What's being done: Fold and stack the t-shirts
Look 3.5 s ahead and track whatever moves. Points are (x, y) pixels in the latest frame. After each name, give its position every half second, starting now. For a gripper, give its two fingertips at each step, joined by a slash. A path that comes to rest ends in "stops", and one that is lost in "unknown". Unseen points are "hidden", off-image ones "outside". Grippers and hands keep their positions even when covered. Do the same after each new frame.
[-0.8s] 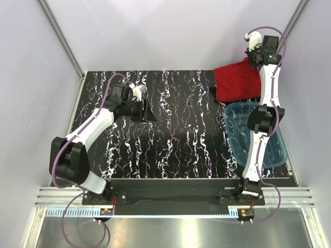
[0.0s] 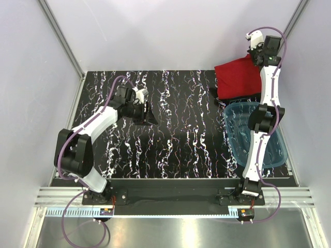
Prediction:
left gripper: (158, 124)/(154, 119) (158, 124)/(154, 119) (158, 125)/(154, 119) (158, 125)/(154, 119) (159, 125)/(155, 120) (158, 112)/(153, 106) (151, 114)/(143, 108) (146, 116)/(134, 109)
right gripper: (249, 54)/(251, 56) (248, 54)/(251, 56) (250, 54)/(252, 55) (252, 51)/(256, 53) (255, 64)/(263, 63) (250, 52)/(262, 57) (237, 78)/(250, 87) (226, 102)/(240, 114)

